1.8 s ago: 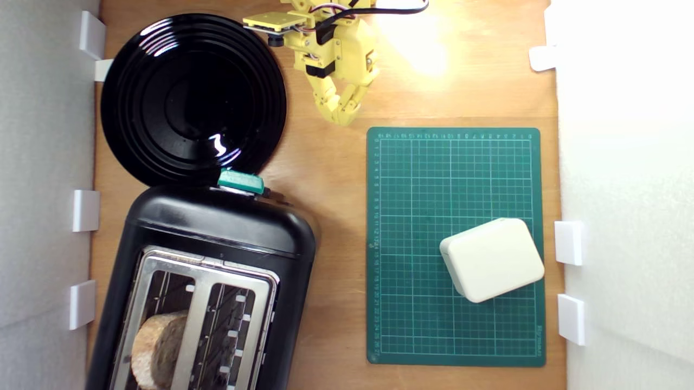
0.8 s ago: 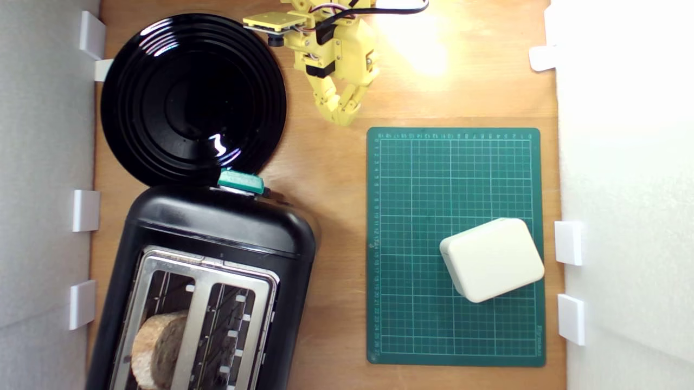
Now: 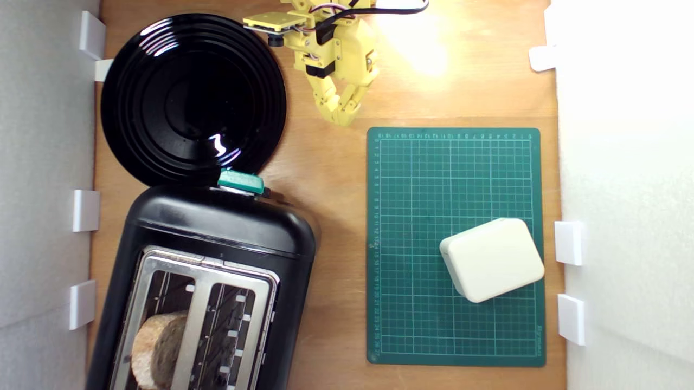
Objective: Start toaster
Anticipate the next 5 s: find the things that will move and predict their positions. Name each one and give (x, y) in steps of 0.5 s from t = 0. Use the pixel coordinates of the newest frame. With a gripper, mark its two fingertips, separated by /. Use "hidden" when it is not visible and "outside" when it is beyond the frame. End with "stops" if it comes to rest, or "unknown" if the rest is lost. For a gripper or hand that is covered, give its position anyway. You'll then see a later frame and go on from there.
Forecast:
yellow gripper: (334, 121)/(342, 125) (331, 120)/(339, 123) (324, 117)/(333, 118) (301, 121)/(311, 124) (273, 125)/(283, 129) (241, 133)/(252, 138) (225, 144)/(237, 149) (226, 152)/(237, 157) (227, 160)/(237, 165) (229, 169)/(238, 174) (230, 178)/(240, 182)

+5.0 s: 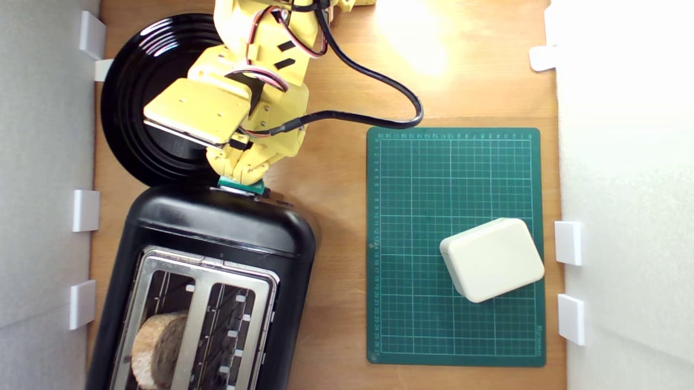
slice of bread: (161, 350) (168, 346) (174, 342) (177, 339) (180, 336) (186, 332) stops
yellow gripper: (230, 178)/(240, 182) (235, 188)/(245, 193) (240, 190)/(250, 194) (242, 190)/(252, 194) (245, 189)/(255, 193) stops

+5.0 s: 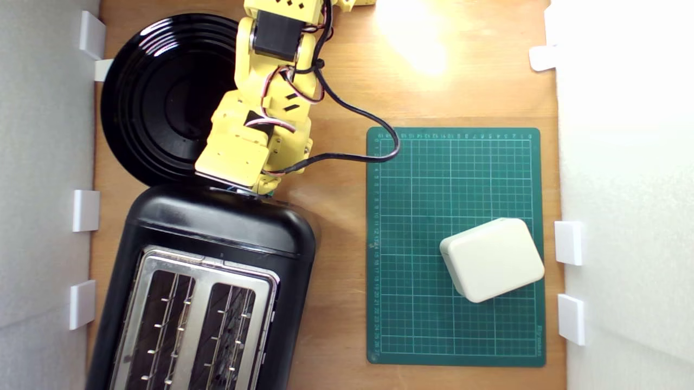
yellow gripper: (249, 191)/(258, 194) (250, 173)/(259, 175) (249, 165)/(258, 168) (261, 145)/(272, 149) (307, 124)/(318, 127) (318, 126)/(326, 129) (335, 130)/(344, 132) (340, 128)/(348, 130) (346, 124)/(354, 126) stops

